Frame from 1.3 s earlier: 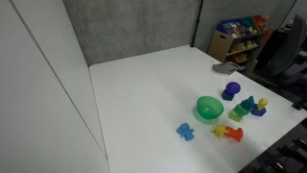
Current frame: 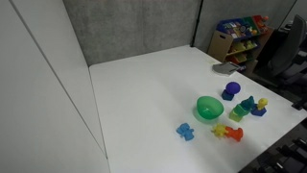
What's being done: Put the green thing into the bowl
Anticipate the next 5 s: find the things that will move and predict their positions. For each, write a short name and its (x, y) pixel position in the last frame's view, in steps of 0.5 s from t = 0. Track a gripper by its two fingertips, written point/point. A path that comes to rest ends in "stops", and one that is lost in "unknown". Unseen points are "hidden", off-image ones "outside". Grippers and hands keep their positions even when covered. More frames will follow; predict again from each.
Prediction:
dark teal toy: (248, 103) (248, 103) (248, 103) (248, 103) (248, 103) (248, 103) (245, 101) (243, 97) (240, 94) (229, 91) (218, 93)
gripper: outside/(298, 64) (285, 60)/(271, 66) (264, 70)/(250, 75) (267, 74)/(251, 77) (271, 86)/(254, 87) (267, 96)/(250, 96) (262, 102)/(249, 102) (252, 102)/(249, 103) (248, 94)/(246, 95) (240, 90)/(238, 91) (224, 92)/(223, 92)

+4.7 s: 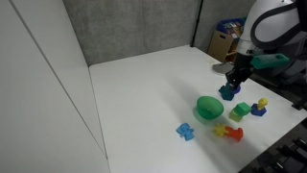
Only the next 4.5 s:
dark teal toy: (225, 91) (215, 94) (213, 99) (211, 104) (210, 108) stops
gripper: (234, 90)/(233, 91) (222, 93)/(220, 94) (222, 100)/(220, 101) (218, 103)/(217, 104) (215, 105)/(212, 106) (218, 95)/(207, 98) (235, 80)/(219, 84) (269, 67)/(250, 73) (294, 47)/(277, 53) outside/(294, 47)

